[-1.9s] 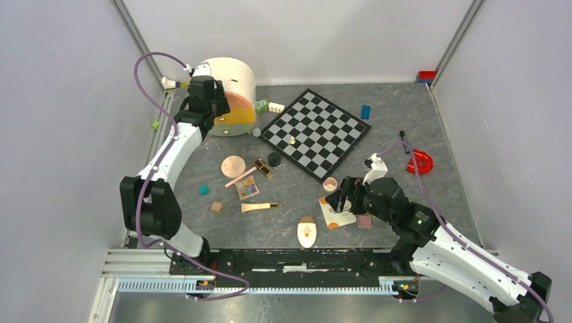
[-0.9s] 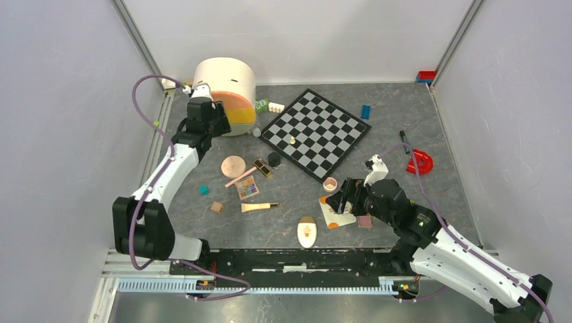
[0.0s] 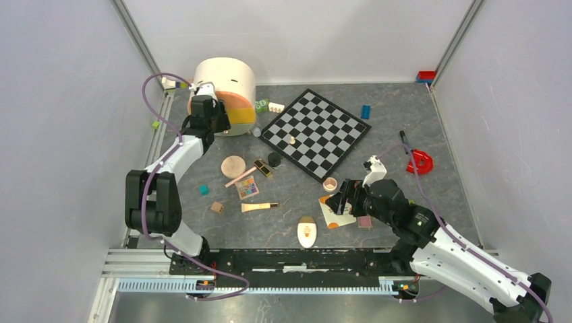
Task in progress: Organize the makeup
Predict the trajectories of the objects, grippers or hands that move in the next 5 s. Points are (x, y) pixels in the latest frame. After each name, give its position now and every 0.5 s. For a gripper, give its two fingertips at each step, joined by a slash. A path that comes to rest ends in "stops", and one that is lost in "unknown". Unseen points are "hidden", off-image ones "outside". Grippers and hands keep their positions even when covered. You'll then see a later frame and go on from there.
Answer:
yellow organizer drawer: (222, 114) (222, 114) (221, 116) (221, 121) (220, 124) (219, 127) stops
robot's left gripper: (215, 121)/(227, 119) (220, 120)/(225, 119) (220, 120)/(225, 120) (217, 129)/(223, 129) (215, 137)/(221, 136) (214, 142)/(220, 141) (216, 145)/(222, 144) (216, 147)/(222, 146) (217, 148)/(222, 147) (215, 149)/(223, 149) (211, 151)/(225, 150)

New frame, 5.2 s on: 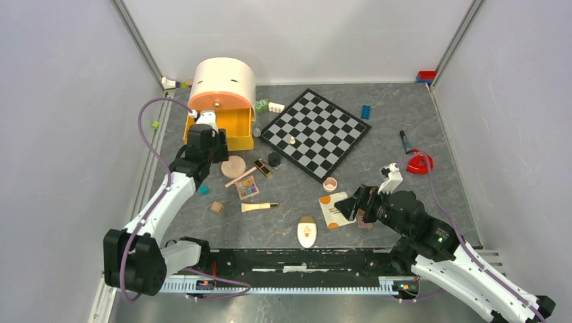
robot's left gripper: (209, 150)/(225, 149) (201, 150)/(220, 148) (208, 159)/(228, 158) (213, 159)/(232, 160) (213, 160)/(232, 160) (218, 161)/(236, 161) (250, 181)/(266, 187) (255, 185)/(273, 188) (246, 193)/(266, 193) (244, 204)/(264, 203) (252, 196)/(274, 198)

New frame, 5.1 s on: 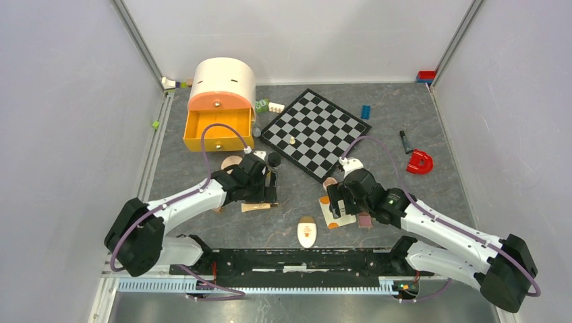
beige concealer tube: (259, 207) (259, 206) (259, 208) (260, 208) (261, 208) (263, 193) (254, 154) (238, 130) (231, 119) (228, 121) (231, 127)
robot's left gripper: (254, 196)/(275, 198) (256, 202)/(277, 204) (254, 209)/(274, 212) (257, 205)/(270, 206) (259, 210)/(266, 211) (264, 200)/(267, 200) (253, 153)/(257, 153) (238, 134)/(240, 133) (232, 118)/(234, 116) (227, 123)/(228, 121) (227, 130)/(231, 122)

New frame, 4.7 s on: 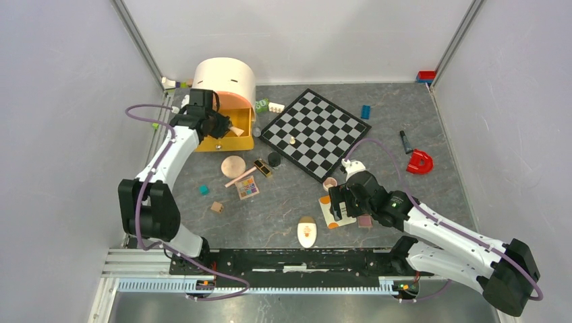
robot's left gripper: (229, 128)/(230, 125) (225, 130)/(231, 119) (211, 126)/(222, 116) (214, 144)/(230, 137) (220, 162)/(235, 158) (238, 184)/(253, 183) (263, 196)/(279, 197) (277, 208)/(296, 210) (298, 191)/(317, 194) (308, 177)/(328, 182) (309, 178)/(330, 184)
robot's right gripper: (332, 210)/(355, 202) (335, 208)/(358, 200) (335, 194)/(360, 187) (340, 183)/(365, 177) (365, 166)/(392, 166) (395, 172)/(422, 177) (393, 152)/(420, 156) stops

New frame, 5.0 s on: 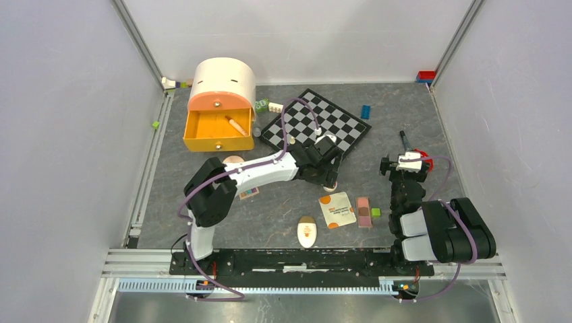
small round pink jar: (330, 184) hidden (329, 187) (326, 197) (321, 201) (309, 185) (292, 159) (275, 136) (255, 130) (234, 125) (227, 125)
white and orange sachet: (337, 210) (337, 210) (337, 210) (337, 219) (338, 226) stops
robot's left gripper: (310, 178)/(331, 184) (317, 185)/(339, 189) (321, 182)/(339, 184) (323, 187)/(336, 189) (314, 197)/(327, 200) (309, 186)/(324, 190) (293, 157)/(308, 160) (266, 124)/(281, 125) (237, 112)/(252, 110) (227, 121)/(240, 118) (220, 124)/(233, 120)

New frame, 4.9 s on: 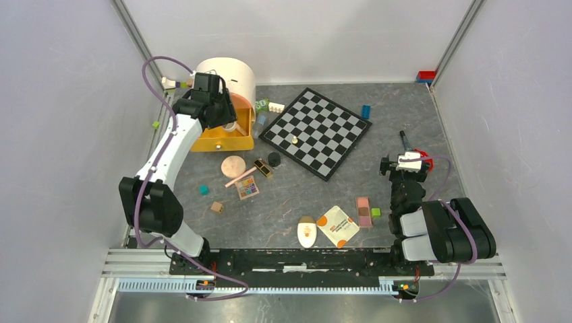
small round pink jar: (229, 125) (214, 128) (207, 130) (208, 134) stops
robot's left gripper: (222, 122)/(235, 118) (201, 127)/(213, 121) (200, 129)/(212, 124) (198, 130)/(213, 124) (198, 128)/(215, 120) (199, 117)/(217, 108) (236, 149)/(255, 146) (240, 183)/(259, 181) (230, 189)/(252, 184) (239, 184)/(261, 179) (256, 174)/(273, 166)

